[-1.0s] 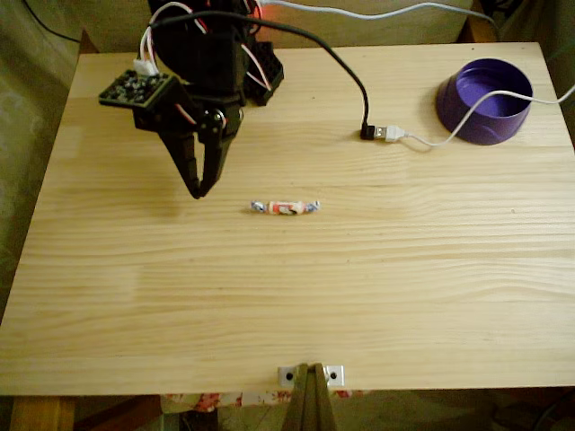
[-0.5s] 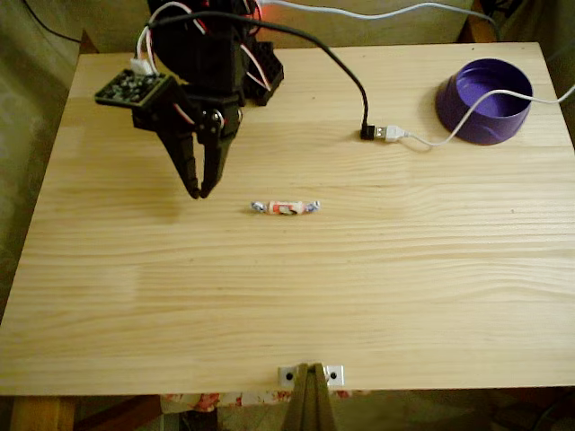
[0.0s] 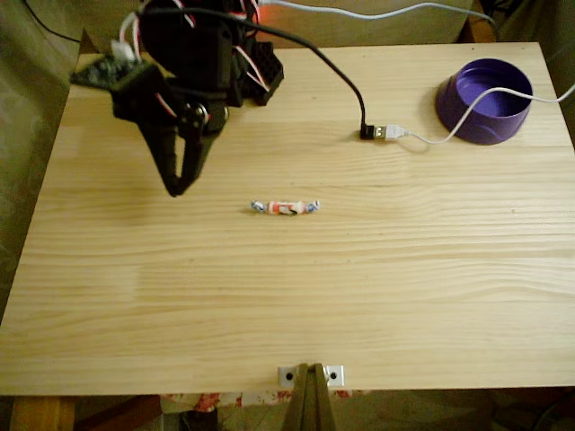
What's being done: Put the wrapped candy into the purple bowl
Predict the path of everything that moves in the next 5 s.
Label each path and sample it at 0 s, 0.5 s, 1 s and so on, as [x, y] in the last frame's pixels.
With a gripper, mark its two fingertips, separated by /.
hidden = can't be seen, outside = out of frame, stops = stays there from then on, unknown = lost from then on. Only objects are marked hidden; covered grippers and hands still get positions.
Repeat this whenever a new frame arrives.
wrapped candy: [286, 207] [286, 207] [286, 207] [286, 207] [286, 207] [286, 207] [286, 207] [286, 207] [301, 212] [316, 216] [381, 202]
gripper: [178, 197]/[178, 197] [141, 188]/[141, 188] [189, 196]/[189, 196] [243, 203]/[245, 200] [280, 195]/[288, 170] [271, 212]/[277, 186] [272, 220]/[278, 194] [275, 219]/[282, 193] [275, 218]/[279, 207] [275, 214]/[278, 206] [361, 215]/[370, 205]

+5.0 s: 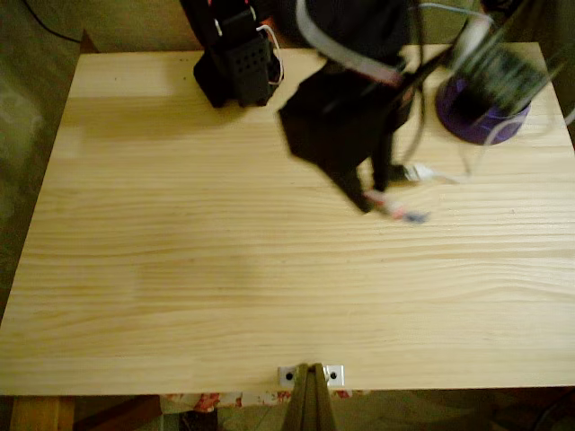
wrapped candy: [381, 202] [530, 83] [548, 33] [517, 61] [501, 80] [495, 93] [490, 103] stops
gripper: [361, 215]/[370, 205] [514, 110]/[521, 98] [541, 53]/[541, 43] [509, 88]/[509, 79] [483, 98]/[483, 90] [486, 94]/[484, 77] [490, 109]/[490, 109] [433, 183]/[433, 183] [294, 211]/[294, 211] [197, 203]/[197, 203] [199, 202]/[199, 202]

